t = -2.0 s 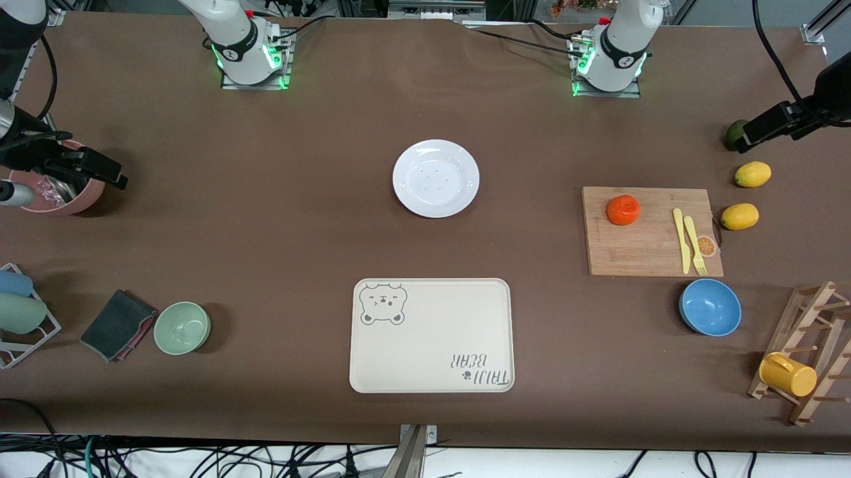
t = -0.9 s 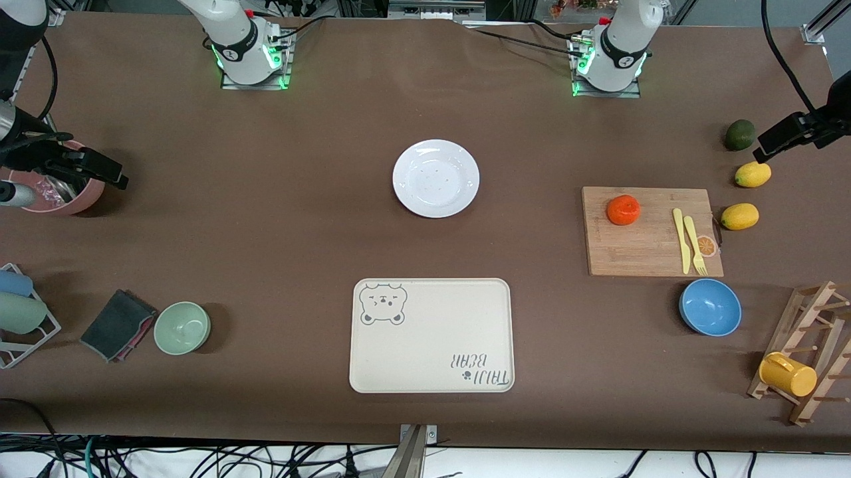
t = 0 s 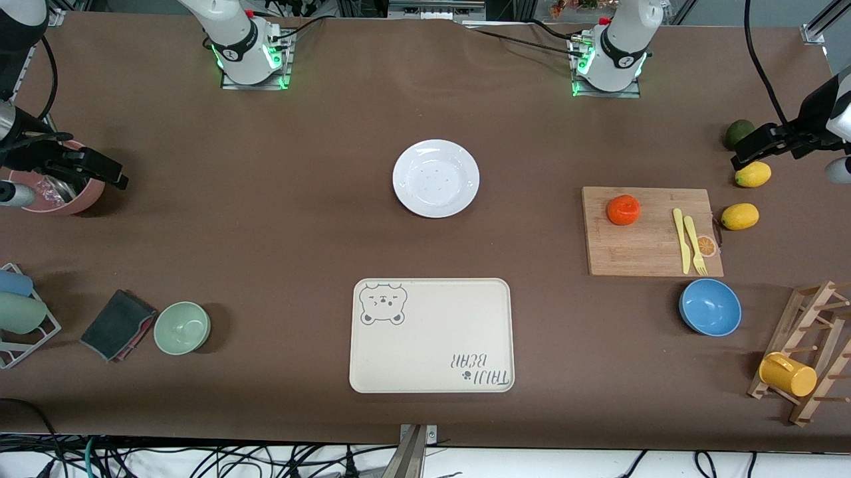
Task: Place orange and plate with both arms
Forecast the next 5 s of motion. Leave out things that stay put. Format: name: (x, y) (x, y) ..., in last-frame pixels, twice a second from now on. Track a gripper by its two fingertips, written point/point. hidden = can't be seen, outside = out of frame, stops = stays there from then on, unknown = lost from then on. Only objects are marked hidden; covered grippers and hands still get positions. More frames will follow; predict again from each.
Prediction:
robot's left gripper: (735, 164)/(790, 154) (733, 165)/(787, 155) (724, 170)/(774, 161) (721, 178)/(771, 169) (720, 176)/(771, 172) (717, 176)/(768, 172) (712, 170)/(763, 166) (714, 173)/(764, 169) (717, 183)/(767, 179) (722, 179)/(774, 174) (692, 193)/(740, 186)

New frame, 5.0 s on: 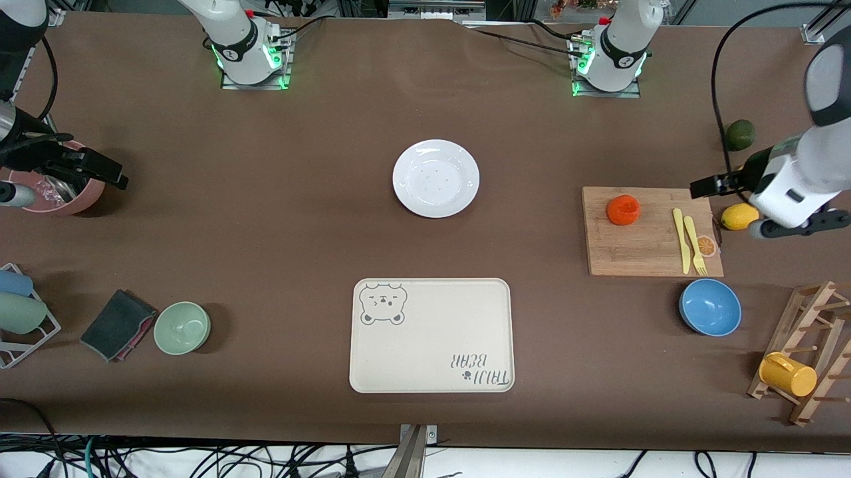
orange: (622, 210) (622, 210) (622, 210) (622, 210) (622, 210) (622, 210) (622, 210) (620, 210) (601, 205) (534, 190) (464, 175)
robot's left gripper: (692, 193)/(739, 186) (659, 214)/(700, 207) (641, 216)/(678, 209) (628, 217)/(662, 210) (619, 215)/(652, 209) (609, 217)/(642, 211) (608, 218)/(640, 212) (610, 219)/(634, 214) (593, 216)/(619, 213) (524, 198)/(551, 195) (440, 181)/(465, 176)

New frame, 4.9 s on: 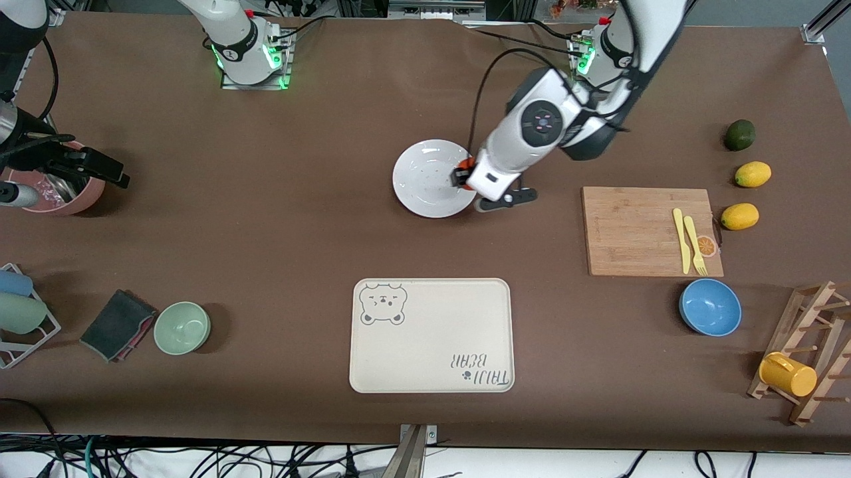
orange: (471, 174) (450, 177) (437, 177) stops
robot's left gripper: (461, 183)/(488, 178) (429, 188)/(454, 183) (426, 187)/(451, 181) (423, 183)/(450, 176) (427, 188)/(458, 179) (513, 219)/(548, 205) (606, 196)/(650, 184) (678, 171)/(729, 160) (692, 173)/(743, 163) (706, 173)/(758, 164) (706, 172)/(758, 164)
robot's right gripper: (77, 177)/(124, 183) (77, 177)/(125, 183) (97, 182)/(144, 187) (188, 195)/(230, 193) (246, 193)/(281, 191) (287, 175)/(318, 172) (333, 168)/(360, 168) (359, 166)/(382, 163) (374, 174)/(394, 169) (387, 180)/(406, 175) (394, 182)/(409, 178)

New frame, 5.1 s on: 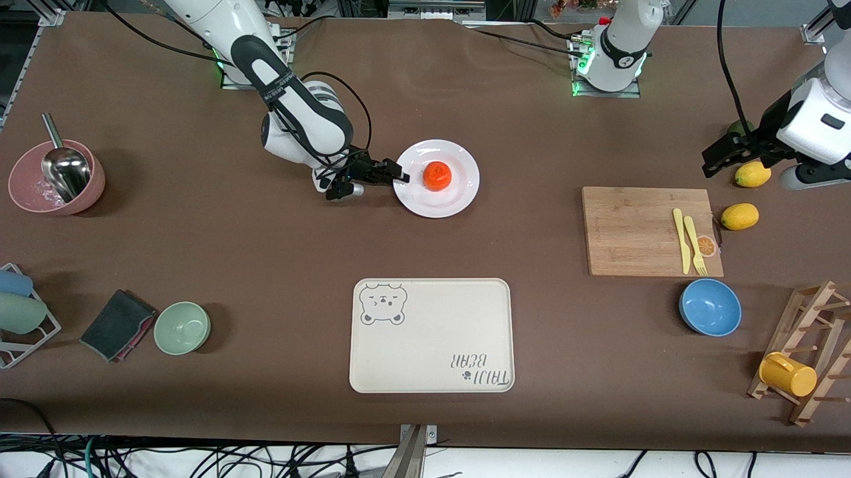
orange: (436, 175) (442, 184) (447, 193) (446, 220) (445, 253) (443, 297) (440, 329) (427, 344) stops
white plate: (436, 178) (438, 179) (440, 181) (440, 205) (440, 236) (440, 279) (439, 310) (427, 327) stops
robot's right gripper: (396, 182)/(409, 179) (401, 182)/(404, 181) (402, 184)/(403, 184) (401, 199)/(402, 198) (401, 224)/(402, 224) (397, 264)/(398, 264) (398, 296)/(399, 296) (389, 311)/(389, 311) (388, 312)/(389, 313) (383, 312)/(391, 314) (374, 315)/(388, 317)

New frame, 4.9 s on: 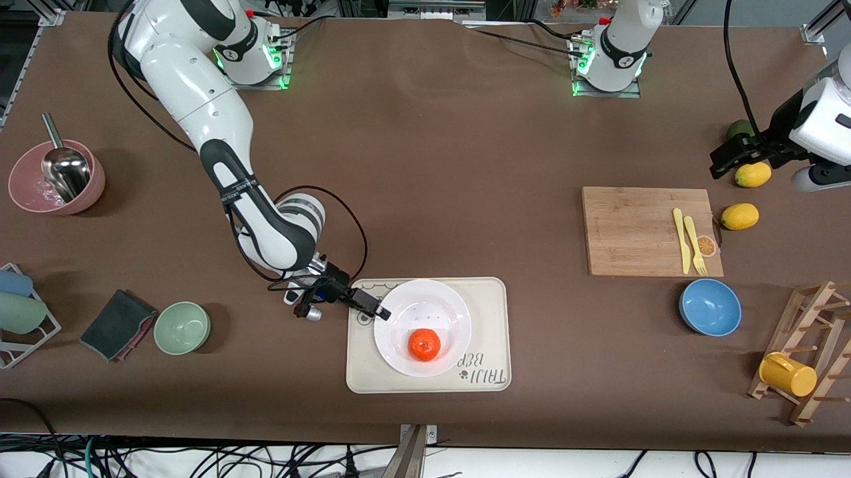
robot's left gripper: (714, 173)/(768, 164) (714, 173)/(768, 164) (710, 158)/(763, 148) (711, 157)/(760, 148) (712, 166)/(760, 156) (712, 171)/(760, 161) (711, 171)/(759, 162) (711, 171)/(759, 162) (710, 171)/(758, 162) (711, 176)/(759, 167) (701, 176)/(750, 169)
robot's right gripper: (375, 314)/(389, 316) (372, 318)/(387, 319) (366, 317)/(385, 314) (341, 310)/(362, 300) (286, 286)/(310, 270) (220, 245)/(251, 226) (187, 220)/(226, 205) (150, 202)/(197, 200) (92, 151)/(141, 157) (68, 142)/(118, 145) (71, 151)/(121, 153)

